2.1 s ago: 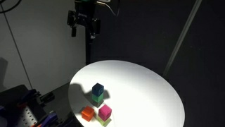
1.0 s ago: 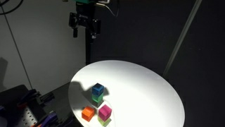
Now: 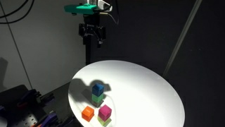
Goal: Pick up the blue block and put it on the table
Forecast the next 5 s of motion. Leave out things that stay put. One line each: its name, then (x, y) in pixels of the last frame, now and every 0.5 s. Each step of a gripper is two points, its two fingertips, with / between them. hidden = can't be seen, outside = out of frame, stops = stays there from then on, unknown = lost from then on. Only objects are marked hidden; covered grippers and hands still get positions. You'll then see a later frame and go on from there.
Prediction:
gripper: (98, 48)/(85, 45) (103, 56)/(90, 52) (106, 62)/(94, 58) (104, 68)/(93, 64) (101, 75)/(90, 70) (100, 79)/(89, 74) (100, 79)/(89, 74) (102, 80)/(91, 75) (102, 82)/(92, 77) (101, 85)/(91, 80) (102, 86)/(91, 81)

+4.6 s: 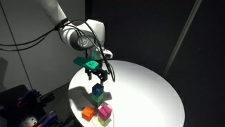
gripper: (101, 85)/(91, 80) (102, 87)/(91, 81) (101, 88)/(91, 82) (102, 89)/(92, 83) (104, 89)/(94, 83) (104, 91)/(94, 84) (104, 92)/(94, 85) (104, 92)/(94, 86) (101, 93)/(96, 89) (101, 93)/(96, 90) (101, 89)/(95, 86)

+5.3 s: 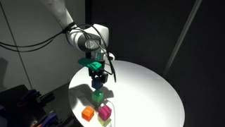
blue block: (97, 83) (92, 80) (88, 76) (84, 77) (83, 81) (82, 83) (83, 84) (85, 86) (85, 88) stops
gripper: (100, 86)/(94, 83) (97, 79)/(91, 77) (91, 78)/(85, 76) (87, 79)/(81, 77) (86, 83)/(81, 81) (85, 85)/(80, 83) (86, 85)/(81, 84) (88, 88)/(83, 86) (88, 90)/(83, 88) stops

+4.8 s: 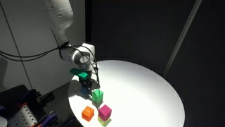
gripper: (88, 91)/(83, 89) (88, 91)/(84, 89) (90, 91)/(82, 87) (91, 90)/(83, 86) (92, 86)/(84, 82) (90, 81)/(82, 77) (86, 77)/(77, 73) (83, 74)/(74, 69) (83, 70)/(74, 65) (83, 65)/(74, 61) (79, 62)/(71, 57)

